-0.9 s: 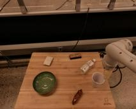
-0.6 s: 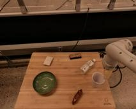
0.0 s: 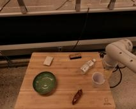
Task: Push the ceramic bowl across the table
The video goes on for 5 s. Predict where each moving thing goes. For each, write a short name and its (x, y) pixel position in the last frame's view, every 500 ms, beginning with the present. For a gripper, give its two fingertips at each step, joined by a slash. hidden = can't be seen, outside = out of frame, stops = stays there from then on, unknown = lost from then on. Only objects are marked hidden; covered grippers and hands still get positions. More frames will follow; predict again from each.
robot's right gripper: (105, 79)/(101, 63) (105, 79)/(101, 63) (102, 80)/(97, 64) (95, 81)/(90, 66) (87, 83)/(82, 69) (83, 84)/(78, 71) (81, 86)/(75, 72) (79, 87)/(73, 74) (79, 88)/(72, 75) (78, 89)/(71, 76) (77, 90)/(70, 77)

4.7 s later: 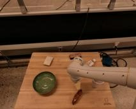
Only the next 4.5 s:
green ceramic bowl: (44, 83) (44, 83) (44, 83) (44, 83) (44, 83) (44, 83) (44, 83) (43, 83) (42, 83) (39, 82)
robot's right gripper: (77, 89)/(70, 76) (76, 90)/(69, 77) (75, 91)/(68, 78) (75, 91)/(68, 79) (73, 90)/(68, 81) (71, 87)/(69, 84) (67, 86)/(66, 85) (64, 87)/(63, 86) (58, 87)/(57, 86) (53, 87)/(52, 87)

